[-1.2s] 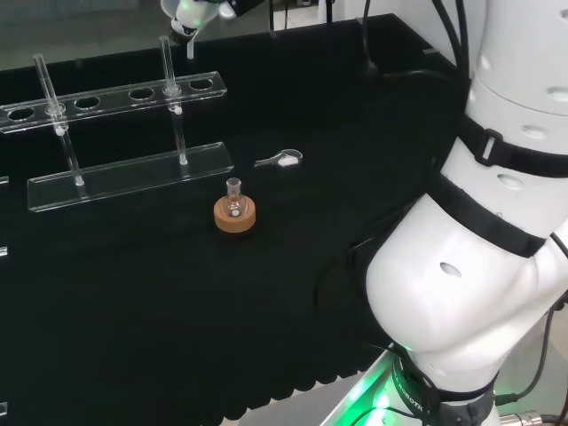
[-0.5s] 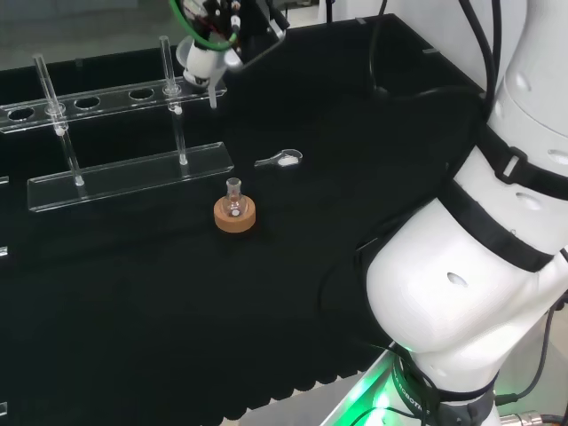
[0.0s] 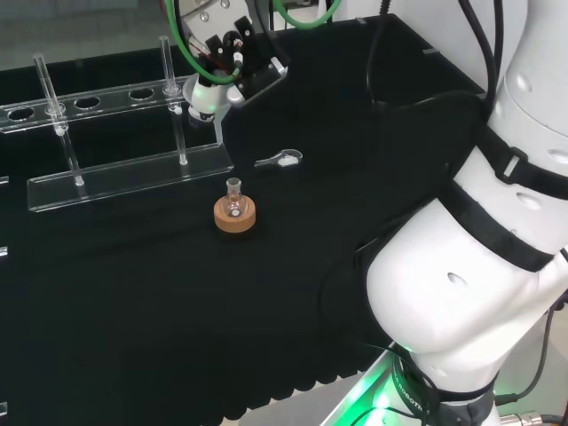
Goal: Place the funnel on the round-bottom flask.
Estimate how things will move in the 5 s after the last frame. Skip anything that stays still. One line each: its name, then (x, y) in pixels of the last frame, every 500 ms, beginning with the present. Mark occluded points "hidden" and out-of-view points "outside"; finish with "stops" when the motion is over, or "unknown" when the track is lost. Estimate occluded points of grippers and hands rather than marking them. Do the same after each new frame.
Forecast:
translucent plastic funnel: (209, 105) (215, 126) (216, 136) (214, 143) (224, 146) (231, 146) (231, 148) (231, 150) (230, 155) (228, 162) (229, 165)
robot's hand: (217, 95) (223, 120) (226, 134) (221, 137) (228, 139) (237, 140) (234, 139) (235, 143) (235, 148) (232, 157) (234, 160)

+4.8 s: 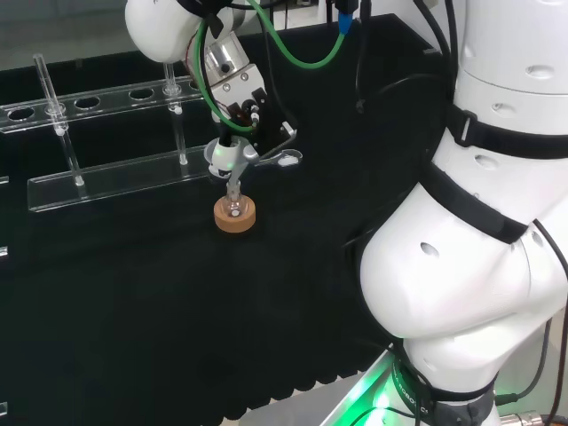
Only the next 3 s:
translucent plastic funnel: (229, 164) (230, 166) (230, 168) (230, 169) (233, 168) (238, 169) (241, 169)
robot's hand: (233, 158) (234, 161) (233, 162) (233, 164) (230, 157) (223, 157) (208, 143)

